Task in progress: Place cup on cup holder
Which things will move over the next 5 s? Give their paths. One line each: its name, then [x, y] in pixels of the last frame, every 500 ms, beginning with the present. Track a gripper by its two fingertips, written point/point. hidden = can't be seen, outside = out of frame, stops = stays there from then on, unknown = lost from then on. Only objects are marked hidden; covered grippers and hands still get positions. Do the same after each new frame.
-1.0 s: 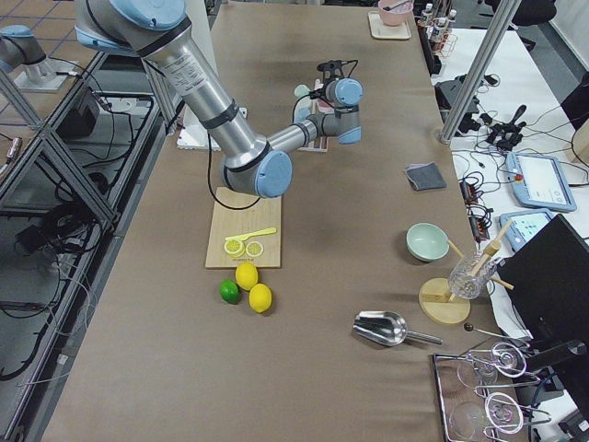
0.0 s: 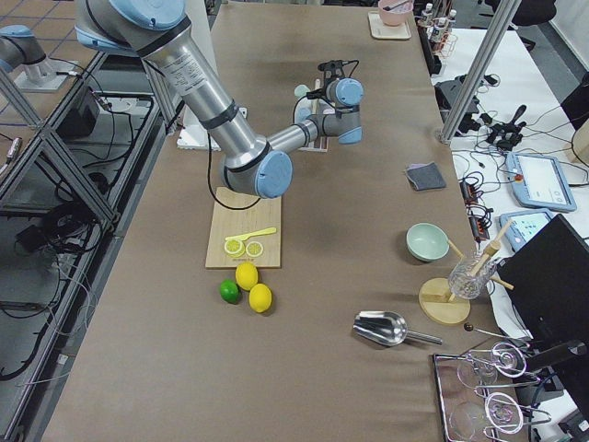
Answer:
robot's right gripper: [312, 95]/[333, 91] [320, 109]/[342, 107] [327, 134]/[351, 134] [330, 146]/[355, 150] [307, 161]/[330, 172] [312, 180]/[329, 198] [332, 210]/[343, 231] [355, 237]/[366, 258] [360, 247]/[369, 269] [344, 251]/[350, 275] [332, 258]/[336, 284]

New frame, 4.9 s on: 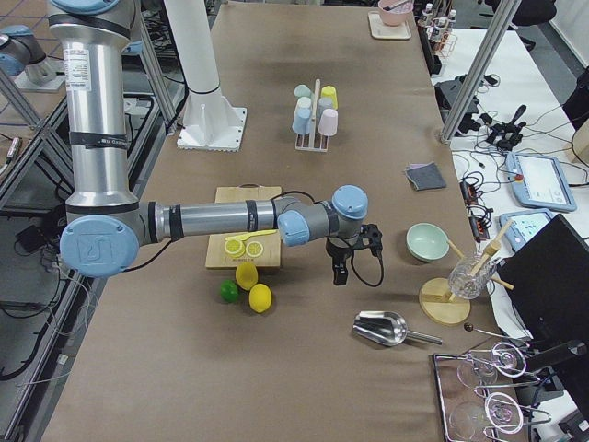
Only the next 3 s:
robot's right gripper: [333, 256]/[337, 282] [331, 269]/[333, 297] [320, 283]/[320, 313] [322, 278]/[321, 308] stops

